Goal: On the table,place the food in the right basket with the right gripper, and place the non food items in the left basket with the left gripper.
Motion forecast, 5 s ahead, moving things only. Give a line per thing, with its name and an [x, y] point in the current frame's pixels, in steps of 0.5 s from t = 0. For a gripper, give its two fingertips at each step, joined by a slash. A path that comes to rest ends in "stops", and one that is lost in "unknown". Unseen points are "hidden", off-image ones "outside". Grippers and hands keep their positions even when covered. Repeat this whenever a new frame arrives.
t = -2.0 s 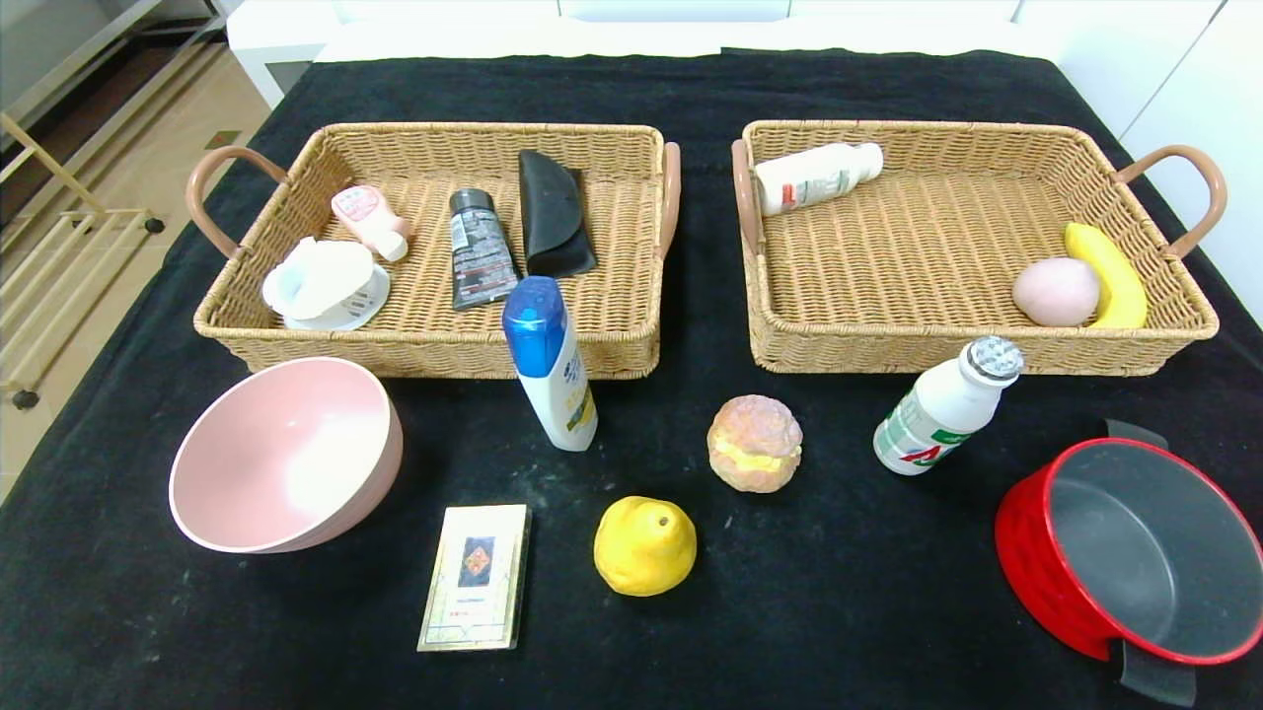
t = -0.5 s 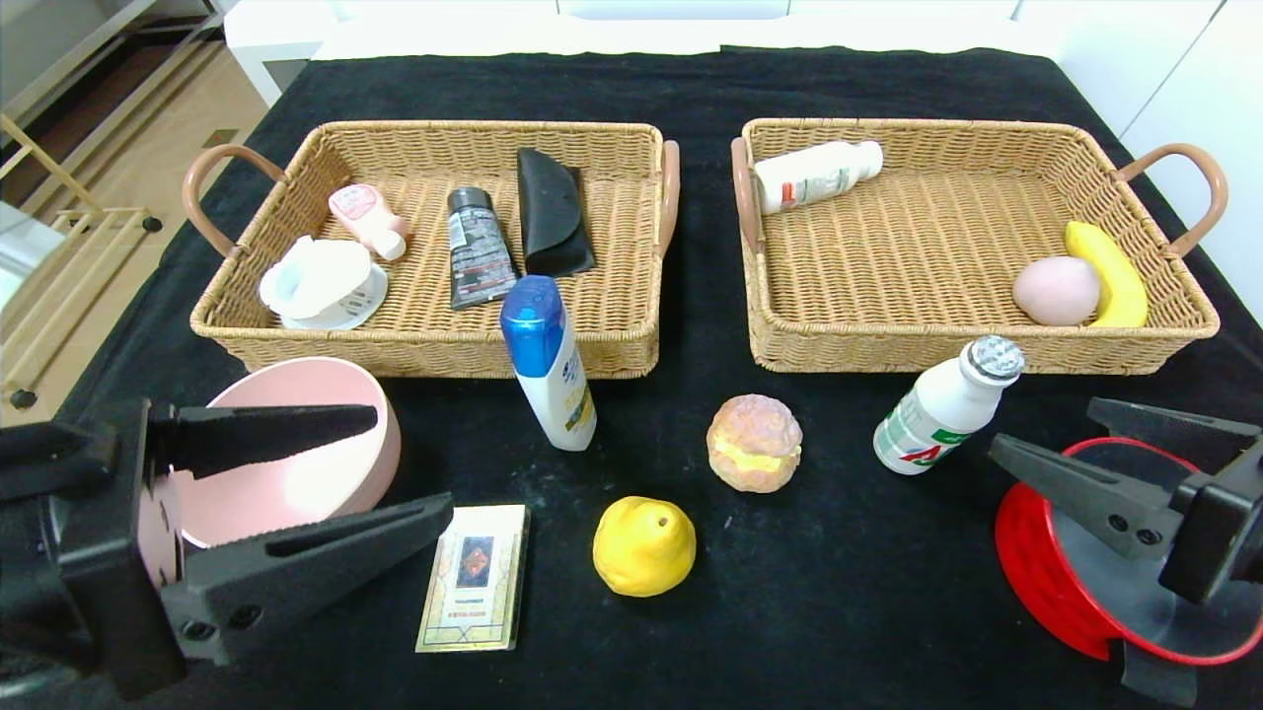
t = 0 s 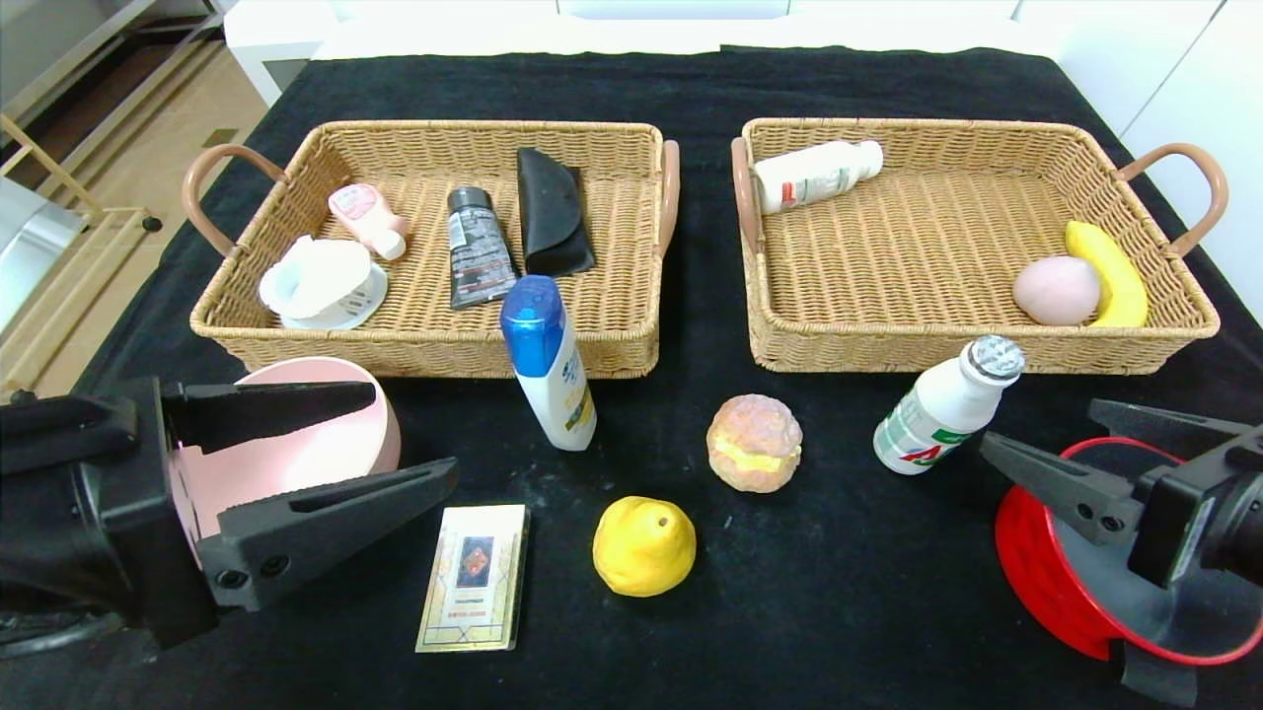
white drink bottle with green label: [945, 408] [945, 408] [945, 408] [945, 408] [951, 405] [952, 404] [951, 406] [974, 381] [1026, 305] [1040, 246] [1038, 196]
right gripper: [983, 444]/[1089, 408] [944, 434]/[1054, 408] [909, 406]/[1007, 388] [882, 393]/[980, 374] [899, 389]/[963, 374] [902, 390]/[958, 376] [902, 392]/[957, 378] [919, 368]/[976, 355] [967, 292]/[1019, 281] [987, 231]/[1034, 223] [995, 180]/[1038, 176]

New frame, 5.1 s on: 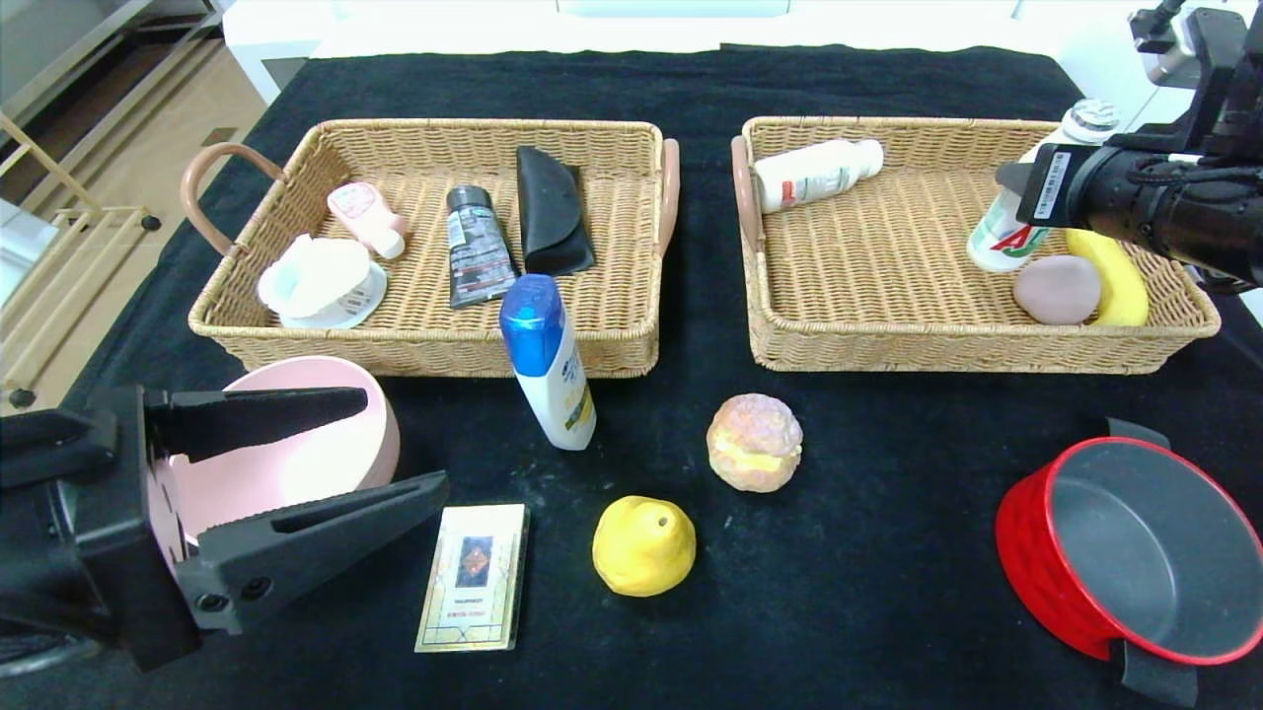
white drink bottle with green label: [1038, 189] [1012, 198] [1004, 200] [1001, 201] [1001, 201] [1001, 201] [1001, 201] [1001, 201] [1001, 201] hidden [1001, 201]
left gripper: [446, 485]/[367, 398] [458, 495]/[379, 407] [461, 499]/[382, 409] [462, 501]/[383, 410] [463, 510]/[385, 415] [463, 520]/[388, 420] [464, 524]/[388, 421] [464, 522]/[387, 419] [461, 517]/[384, 414] [455, 514]/[378, 411] [450, 512]/[374, 409]
right gripper: [997, 174]/[1038, 170] [972, 185]/[1013, 180] [962, 190]/[1013, 183] [955, 193]/[1020, 185] [955, 245]/[1030, 236] [955, 301]/[1041, 290] [912, 347]/[1010, 335] [831, 385]/[943, 372] [755, 410]/[876, 398] [711, 414]/[836, 408] [693, 421]/[821, 418]

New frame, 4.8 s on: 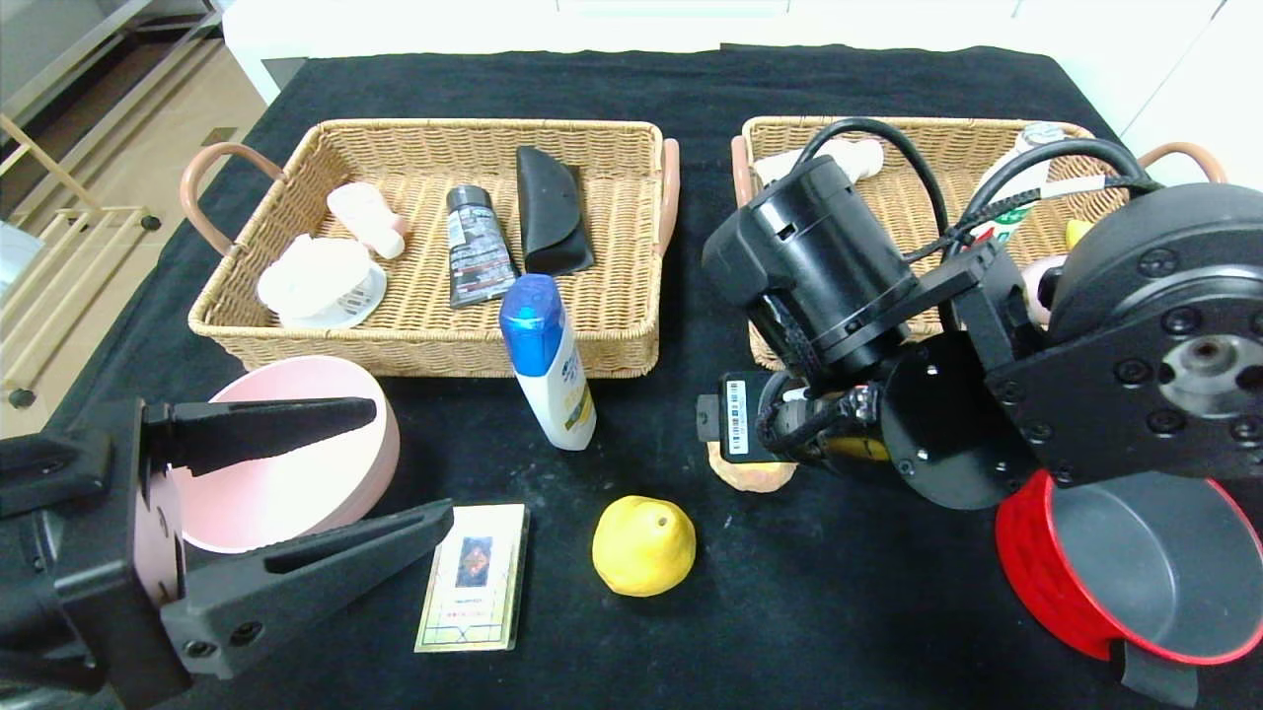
cream puff bun: [754, 442] [754, 442] [754, 442] [754, 442] [754, 444] [755, 449] [766, 466] [789, 466] [845, 422] [924, 348] [953, 279]
right gripper: [699, 418]/[825, 414] [686, 426]/[816, 424] [681, 435]/[811, 433] [681, 440]/[810, 438] [705, 444]/[799, 442] [705, 447]/[800, 445] [714, 464]/[813, 461] [736, 462]/[837, 459] [793, 412]/[894, 410] [879, 332]/[971, 330] [907, 262]/[996, 262]

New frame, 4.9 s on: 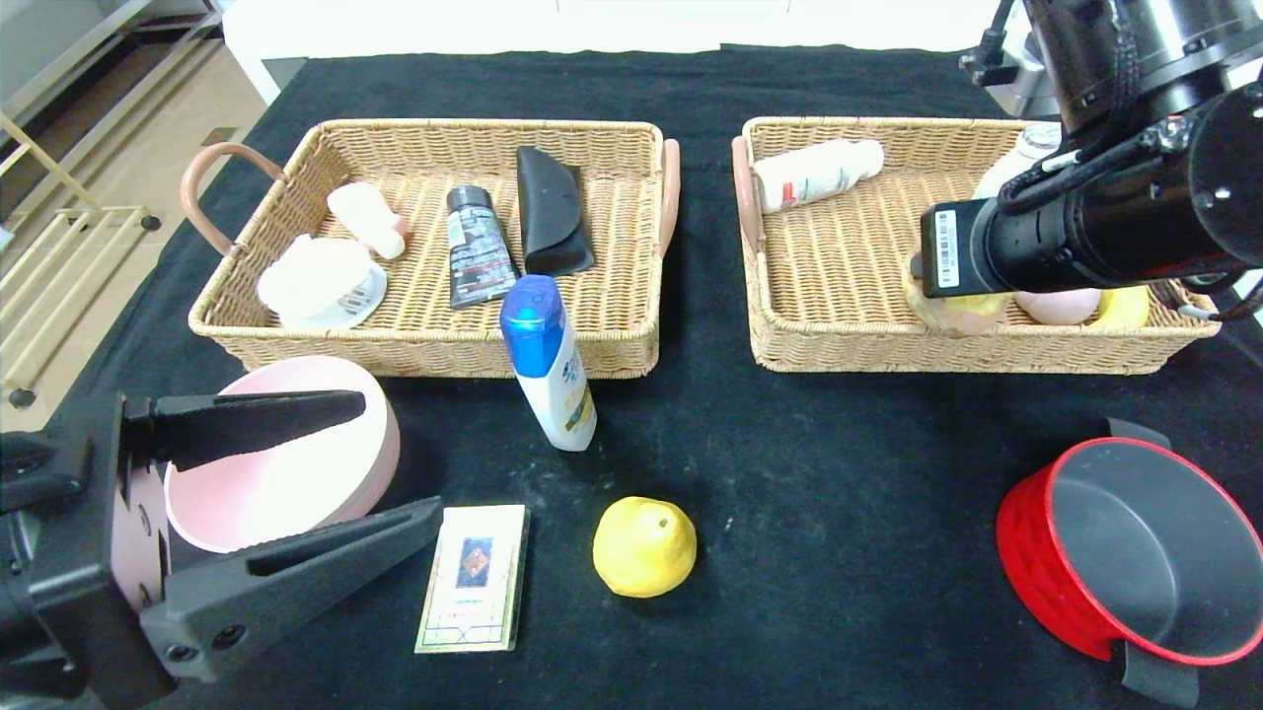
cream puff bun: [959, 286] [915, 234] [886, 217] [870, 229] [863, 258] [858, 278] hidden [860, 282] stops
left gripper: [442, 509]/[365, 402] [440, 507]/[361, 400] [440, 509]/[363, 402] [440, 509]/[363, 403] [444, 511]/[368, 405] [448, 513]/[372, 407] [449, 510]/[372, 406] [437, 496]/[358, 396] [416, 473]/[335, 378] [378, 440]/[291, 353] [369, 441]/[281, 350]
right gripper: [912, 268]/[1002, 268] [875, 220]/[958, 220] [846, 212]/[927, 212] [830, 223]/[913, 223] [820, 220]/[924, 220] [796, 247]/[919, 246] [740, 341]/[875, 332] [672, 438]/[812, 415] [599, 510]/[741, 478] [587, 565]/[723, 509] [583, 574]/[715, 515]

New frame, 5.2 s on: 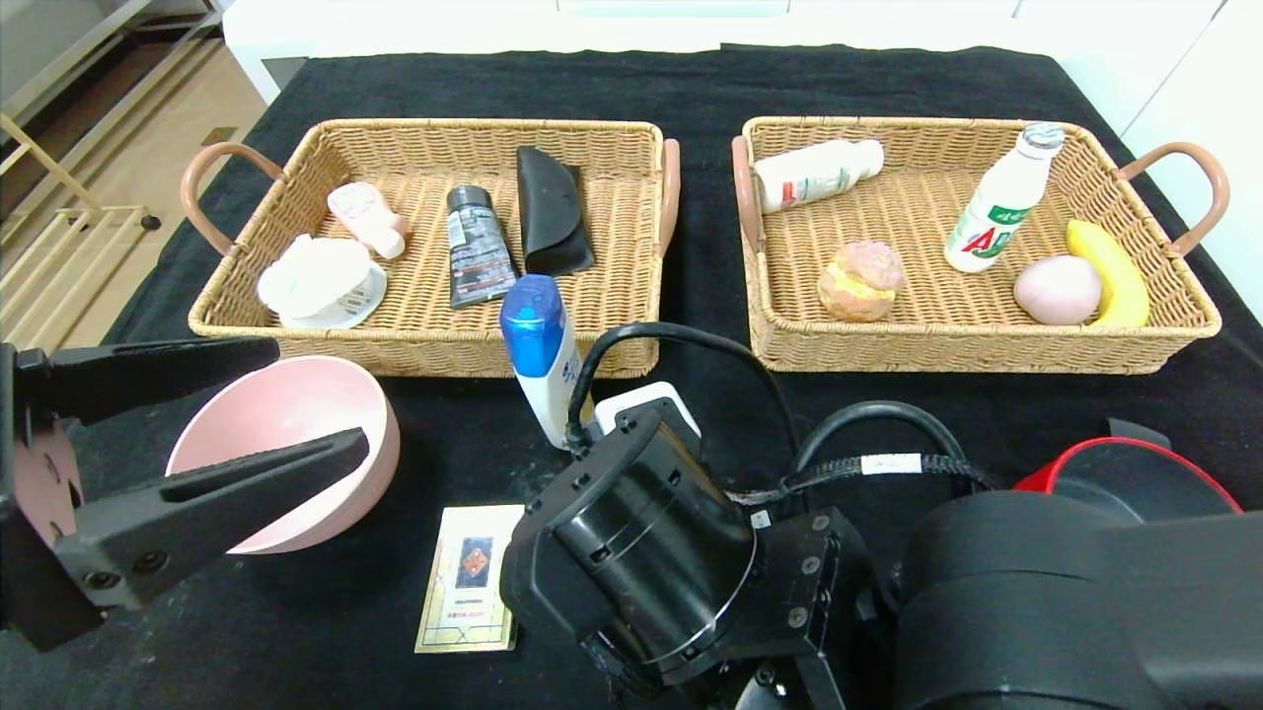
yellow pear: hidden hidden hidden hidden hidden hidden hidden [810, 350] [903, 278] [955, 255] [988, 270]
left gripper: [367, 442]/[278, 349] [369, 445]/[280, 353] [371, 447]/[282, 355] [373, 450]/[286, 355] [375, 454]/[290, 357] [377, 456]/[292, 359] stops
right gripper: [582, 576]/[712, 517] [582, 576]/[709, 519] [584, 576]/[705, 519] [598, 568]/[691, 525] [598, 568]/[691, 525] [603, 566]/[696, 522] [654, 472]/[758, 450] [744, 344]/[858, 347] [842, 267]/[948, 274] [886, 238]/[992, 246] [887, 236]/[1001, 244]

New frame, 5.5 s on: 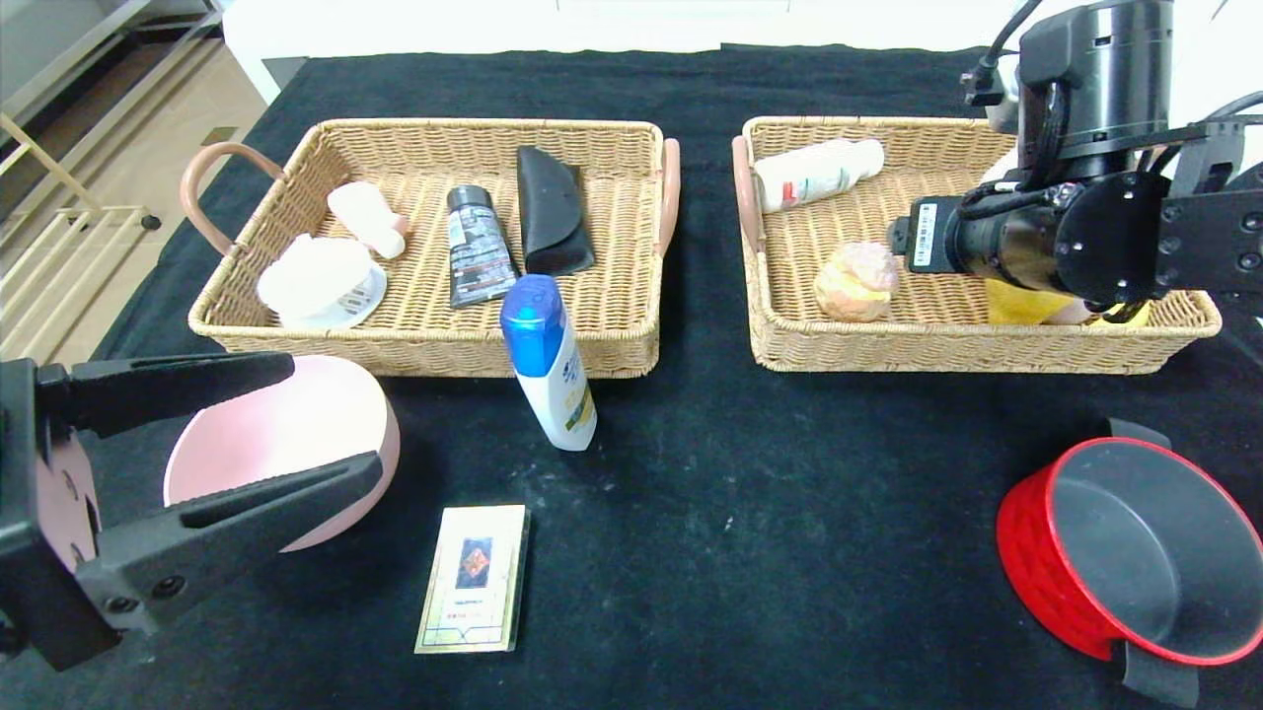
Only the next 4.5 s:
yellow pear: [1024, 286] [969, 290] stops
left gripper: [381, 463]/[294, 365] [381, 466]/[295, 366] [383, 469]/[298, 369] [395, 483]/[310, 377] stops
right gripper: [888, 235]/[1010, 243] [887, 246]/[1013, 252] [904, 290]/[1028, 290] [953, 350]/[1080, 345] [992, 430]/[1122, 422] [971, 498]/[1101, 492] [941, 515]/[1072, 513] [938, 518]/[1064, 518] [994, 522]/[1040, 522] [1002, 526]/[1034, 526]

